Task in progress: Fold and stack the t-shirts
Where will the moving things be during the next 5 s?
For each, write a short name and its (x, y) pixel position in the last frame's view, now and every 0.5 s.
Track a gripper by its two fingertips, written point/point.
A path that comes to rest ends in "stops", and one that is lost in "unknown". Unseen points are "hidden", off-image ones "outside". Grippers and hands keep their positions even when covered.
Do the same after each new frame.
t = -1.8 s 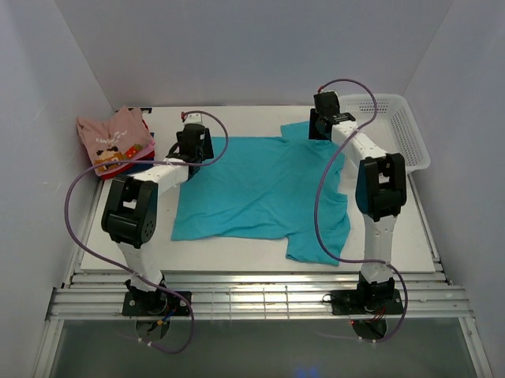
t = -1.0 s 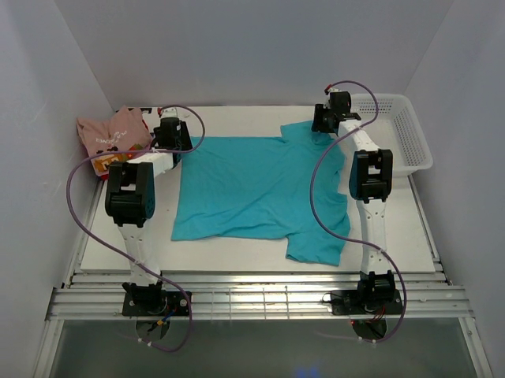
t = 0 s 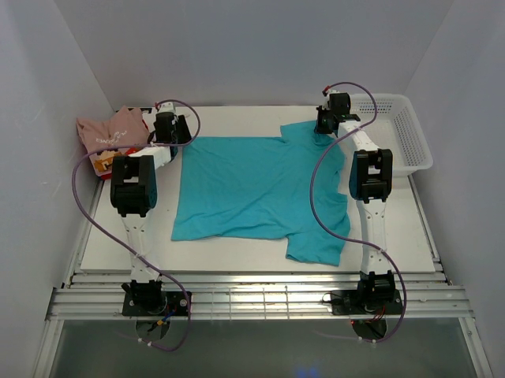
robot's left gripper: (172, 138)/(187, 135) (179, 138)/(191, 135) (182, 137)/(187, 136) (185, 134)/(185, 134) (187, 134)/(187, 134) (181, 123)/(181, 123) (183, 125)/(183, 125) (186, 141)/(192, 140) (184, 140)/(191, 138) stops

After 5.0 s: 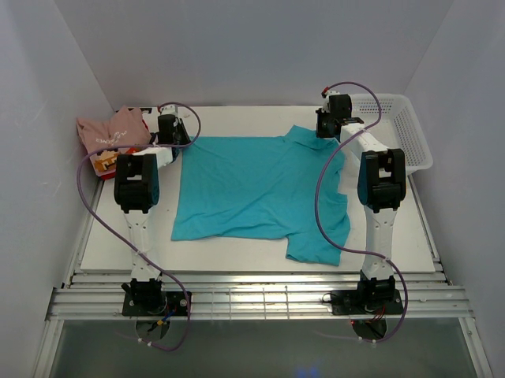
teal t-shirt: (267, 192) (267, 192) (267, 192) (267, 193) (266, 195) (266, 199) (266, 201) stops
robot's left gripper: (183, 139)/(188, 138) (183, 138)/(189, 137) (188, 138)/(188, 138) (186, 138)/(186, 138) (183, 144)/(183, 144) (183, 148)/(183, 148) (186, 151)/(186, 151) (185, 161)/(185, 161) (184, 164)/(184, 164) stops
robot's right gripper: (318, 133)/(318, 133) (317, 133)/(317, 133) (317, 133)/(317, 133) (317, 135)/(317, 135) (317, 143)/(317, 143) (322, 160)/(322, 160) (325, 162)/(325, 162) (329, 166)/(329, 166) (332, 173)/(332, 173) (336, 178)/(336, 178) (338, 182)/(338, 182)

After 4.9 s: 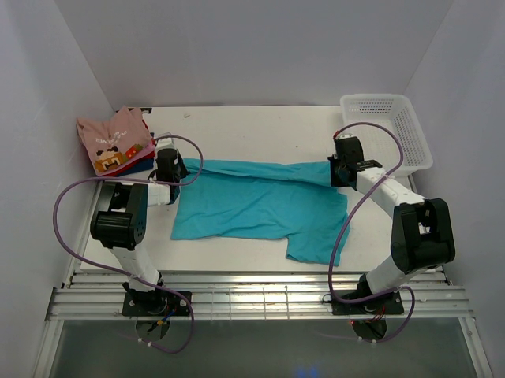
robot's left gripper: (180, 165)/(180, 165) (170, 170)/(180, 167) (213, 136)/(216, 136) (270, 149)/(273, 149) (293, 156)/(296, 157) (293, 167)/(296, 168) (288, 178)/(291, 178) (287, 181)/(289, 182) (296, 189)/(299, 190) (301, 193)/(304, 194) (299, 193)/(301, 194)
robot's right gripper: (337, 181)/(337, 181) (337, 188)/(343, 188) (338, 163)/(340, 163) (321, 169)/(327, 169) (319, 176)/(325, 176) (322, 180)/(322, 180) (324, 183)/(324, 183) (318, 212)/(318, 212) (314, 208)/(323, 207) (313, 205)/(321, 204) (315, 200)/(316, 200)

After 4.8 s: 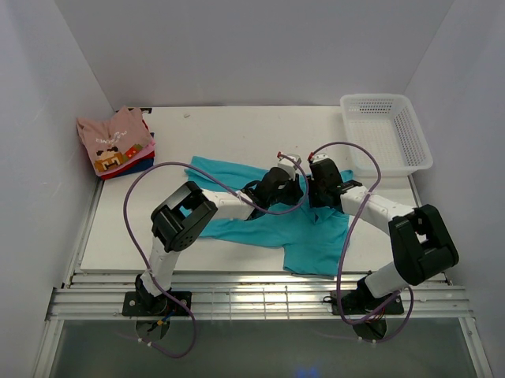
robot's left gripper: (300, 193)/(302, 193) (297, 195)/(299, 196) (296, 196)/(299, 197) (296, 196)/(299, 197) (293, 198)/(296, 199) (292, 195)/(295, 196) (289, 196)/(291, 197) (314, 204)/(322, 208) (311, 198)/(320, 203) (307, 199)/(317, 204) (296, 204)/(306, 209)
robot's right gripper: (312, 200)/(319, 199) (313, 202)/(318, 201) (312, 200)/(318, 199) (313, 205)/(317, 204) (316, 207)/(316, 207) (334, 216)/(334, 216) (337, 228)/(345, 228) (322, 216)/(329, 216) (322, 216)/(330, 217) (319, 216)/(326, 215) (317, 216)/(324, 216)

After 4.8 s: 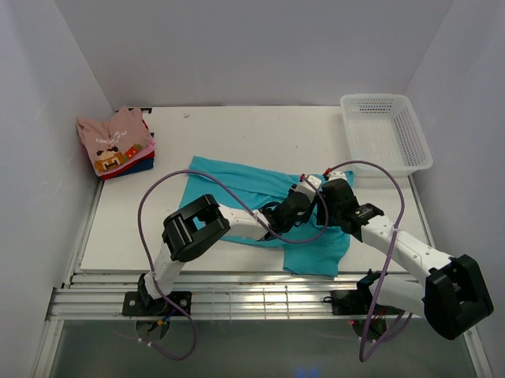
teal t-shirt: (266, 212) (266, 212) (266, 212) (266, 212) (266, 212) (265, 212) (264, 212) (264, 213) (264, 210) (263, 203) (261, 195)
robot's left gripper: (302, 200)/(311, 206) (290, 208)/(300, 213) (287, 214)/(298, 219) (299, 214)/(311, 221) (297, 213)/(309, 220) (299, 217)/(300, 217) (290, 216)/(298, 219) (296, 209)/(309, 216) (245, 163)/(245, 163) (233, 174)/(233, 174) (226, 166)/(226, 166)
robot's right gripper: (318, 216)/(325, 216) (316, 215)/(323, 215) (315, 215)/(323, 215) (316, 216)/(324, 216) (318, 215)/(326, 215) (320, 216)/(326, 215) (319, 221)/(324, 220) (321, 205)/(326, 205) (328, 192)/(328, 192) (324, 180)/(324, 180) (317, 165)/(317, 165)

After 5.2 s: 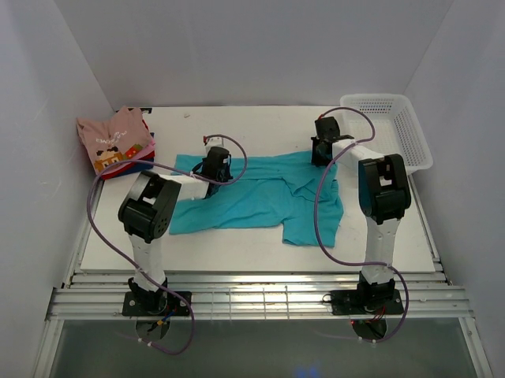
robot's left gripper: (223, 172)/(223, 172) (217, 176)/(217, 176) (204, 158)/(204, 158) (189, 173)/(189, 173) (185, 165)/(185, 165) (195, 147)/(197, 146) (226, 165)/(237, 165) (212, 173)/(224, 171) (208, 182)/(221, 181) stops
robot's right gripper: (318, 164)/(318, 164) (319, 163)/(319, 163) (322, 160)/(322, 160) (322, 160)/(322, 160) (322, 160)/(322, 160) (324, 151)/(331, 151) (301, 185)/(308, 184) (294, 183)/(301, 182) (296, 180)/(304, 180) (297, 181)/(302, 180) (295, 184)/(295, 184)

